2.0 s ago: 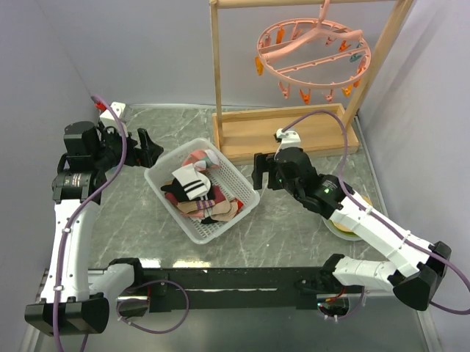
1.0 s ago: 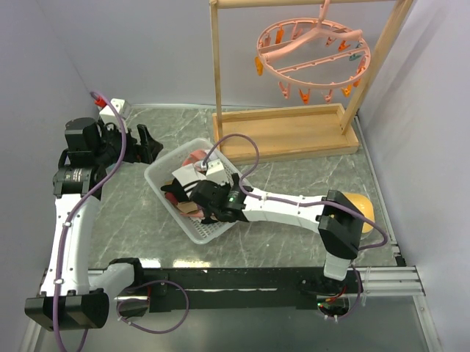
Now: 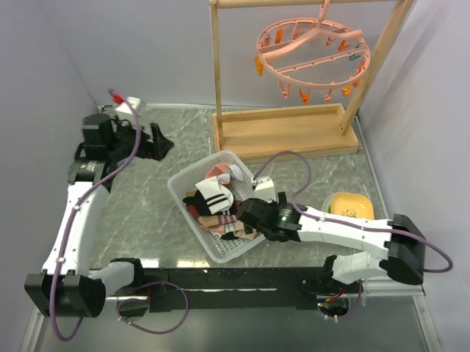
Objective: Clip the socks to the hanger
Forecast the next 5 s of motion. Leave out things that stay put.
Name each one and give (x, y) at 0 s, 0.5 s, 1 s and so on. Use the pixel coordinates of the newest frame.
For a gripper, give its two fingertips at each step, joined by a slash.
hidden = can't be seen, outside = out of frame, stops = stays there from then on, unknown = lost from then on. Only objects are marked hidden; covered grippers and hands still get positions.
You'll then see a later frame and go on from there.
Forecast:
white plastic basket: (222, 205) (222, 205) (222, 205) (226, 209) (236, 215) (246, 223) stops
white sock with black stripes: (215, 195) (215, 195) (215, 195) (217, 198) (223, 207) (233, 216) stops
robot's left gripper: (150, 137)/(173, 144) (178, 147)/(197, 159) (183, 158)/(200, 170) (184, 173)/(200, 186) (189, 189)/(201, 203) (194, 203)/(203, 218) (194, 206)/(202, 222) (197, 210)/(204, 225) (192, 174)/(205, 187) (193, 94)/(218, 103) (203, 84)/(227, 89)
robot's right gripper: (252, 220)/(277, 214) (263, 221)/(290, 218) (254, 232)/(280, 231) (263, 223)/(287, 226) (272, 209)/(295, 213) (263, 188)/(284, 191) (255, 181)/(263, 181) (231, 167)/(244, 165) (277, 181)/(297, 182) (292, 210)/(312, 214) (292, 197)/(313, 201)

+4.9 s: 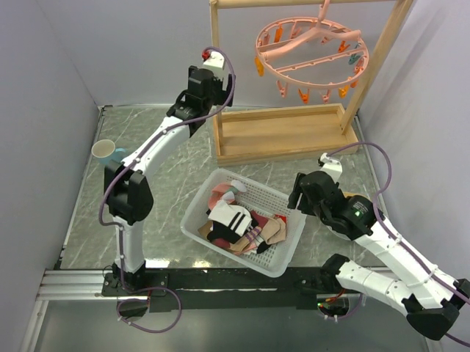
wooden rack with tray base: (299, 84) (290, 85) (255, 89) (247, 91) (245, 91) (245, 91) (243, 90) (242, 93) (242, 102) stops
pink round clip hanger: (312, 53) (308, 54) (262, 60) (262, 63) (252, 62) (259, 64) (254, 63) (250, 66) (253, 78) (253, 80) (257, 80)
robot's left gripper: (203, 85)/(228, 91) (203, 83)/(210, 83) (171, 91)/(176, 91) (161, 95)/(167, 95) (162, 95)/(167, 95) (162, 95)/(167, 95) (161, 95)/(166, 95) (157, 95)/(162, 95) (157, 108)/(162, 108) (146, 119)/(173, 120) (138, 121)/(167, 125)
robot's right gripper: (291, 197)/(311, 202) (315, 173)/(337, 181) (325, 143)/(348, 155) (320, 99)/(345, 107) (327, 91)/(337, 94) (321, 98)/(334, 102) (316, 84)/(334, 89) (313, 91)/(318, 91) (319, 104)/(324, 105) (318, 107)/(343, 114) (320, 121)/(347, 128)

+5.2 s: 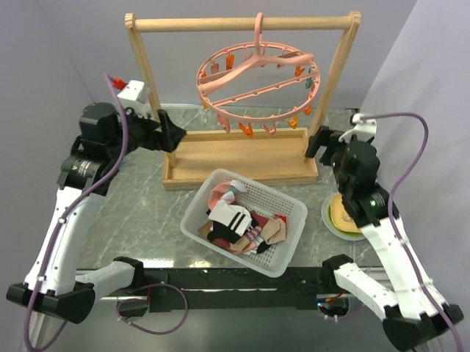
robot's left gripper: (160, 124)/(186, 131) (201, 122)/(224, 131) (205, 113)/(223, 120) (212, 116)/(227, 122) (219, 118)/(227, 122) (219, 118)/(226, 122) (218, 117)/(225, 121) (216, 116)/(223, 120) (218, 121)/(223, 124) (219, 122)/(228, 126) (225, 118)/(226, 119)
robot's right gripper: (312, 137)/(340, 142) (282, 161)/(306, 156) (246, 163)/(266, 153) (223, 156)/(241, 146) (218, 147)/(236, 138) (225, 126)/(241, 120) (222, 128)/(230, 124) (223, 129)/(229, 125) (225, 129)/(231, 125) (225, 129)/(231, 126) (220, 134)/(236, 124)

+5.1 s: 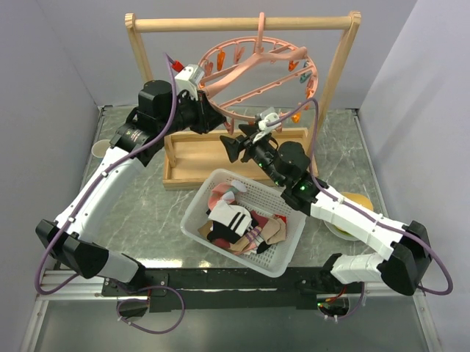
robot's left gripper: (224, 118)/(225, 118) (224, 117)/(225, 117) (227, 119)/(228, 119) (220, 121)/(235, 125) (225, 124)/(239, 128) (230, 117)/(244, 123) (232, 118)/(239, 121) (234, 118)/(234, 118) stops
robot's right gripper: (221, 135)/(239, 125) (230, 132)/(247, 123) (228, 131)/(239, 124) (231, 128)/(234, 126) (230, 129)/(233, 127) (230, 129)/(233, 127) (230, 129)/(233, 127) (226, 131)/(234, 126) (241, 161)/(254, 152) (250, 211)/(271, 201) (246, 236)/(258, 228)

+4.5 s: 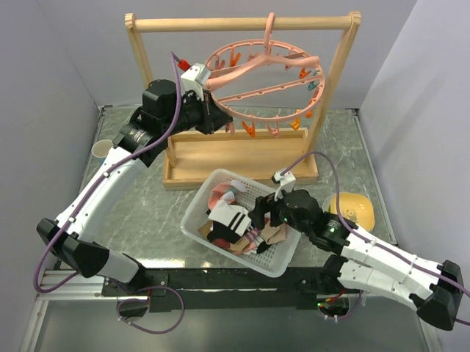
robot's right gripper: (249, 213)/(269, 204) (244, 236)/(256, 229) (239, 228)/(243, 226) (252, 202)/(252, 202) (238, 214)/(245, 209) (225, 223)/(231, 220) (228, 217)/(234, 214) (233, 217)/(243, 215) (241, 215)/(252, 214) (245, 211)/(252, 211) (246, 210)/(247, 210)

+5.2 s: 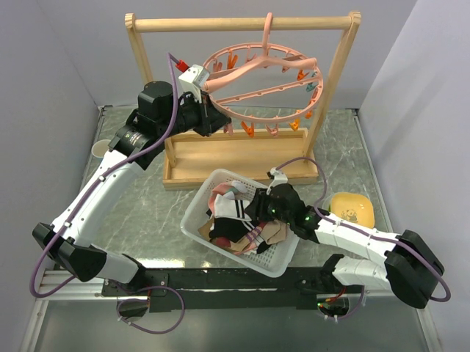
white sock with black stripes: (233, 208) (233, 208) (233, 208) (233, 208) (232, 208) (231, 208) (237, 200) (238, 202) (228, 220) (221, 231) (221, 231)
robot's right gripper: (245, 210)/(254, 209) (244, 209)/(250, 209) (251, 204)/(251, 204) (248, 211)/(257, 210) (244, 209)/(250, 209) (247, 207)/(247, 207) (242, 192)/(242, 192) (243, 195)/(243, 195) (219, 225)/(224, 215) (216, 219)/(224, 204) (223, 242)/(227, 225)

